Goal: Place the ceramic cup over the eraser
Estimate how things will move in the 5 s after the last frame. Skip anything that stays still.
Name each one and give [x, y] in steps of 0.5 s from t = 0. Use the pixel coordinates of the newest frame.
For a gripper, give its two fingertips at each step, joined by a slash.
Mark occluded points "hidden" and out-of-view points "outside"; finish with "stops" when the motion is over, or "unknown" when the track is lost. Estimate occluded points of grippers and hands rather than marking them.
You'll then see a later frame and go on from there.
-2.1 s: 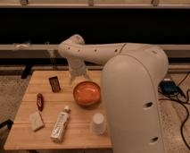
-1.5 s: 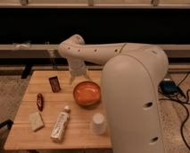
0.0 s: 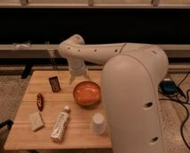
robot's right gripper: [72, 85]/[91, 81] [75, 83]/[95, 79] [80, 79]/[101, 75] [80, 79]/[101, 75] [80, 79]/[101, 75] [80, 79]/[101, 75] [80, 84]/[100, 78] [84, 92]/[104, 87] [84, 103]/[105, 98] [89, 109]/[109, 105] [92, 113]/[113, 111]

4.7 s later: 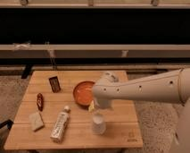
white cup: [99, 124] [99, 125] [99, 127] [99, 128] [100, 129] [96, 123] [92, 118] [80, 105] [68, 93] [59, 83] [56, 78]
robot's right gripper: [90, 110]/[111, 107] [92, 116]/[113, 113] [89, 121]/[110, 118] [89, 126]/[111, 123] [92, 128]/[110, 125] [97, 125]/[102, 124] [94, 117]/[96, 117] [79, 105]/[80, 104] [66, 91]/[68, 90] [57, 80]/[59, 79] [50, 74]/[51, 73]

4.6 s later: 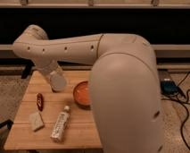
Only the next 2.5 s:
white cup: [57, 81] [56, 77] [54, 74] [53, 71] [56, 74] [56, 78]
robot's right gripper: [56, 79]/[57, 78] [48, 74]/[49, 73] [46, 70]/[47, 69] [49, 68]/[50, 67] [51, 73]/[54, 71] [49, 79]/[60, 71]

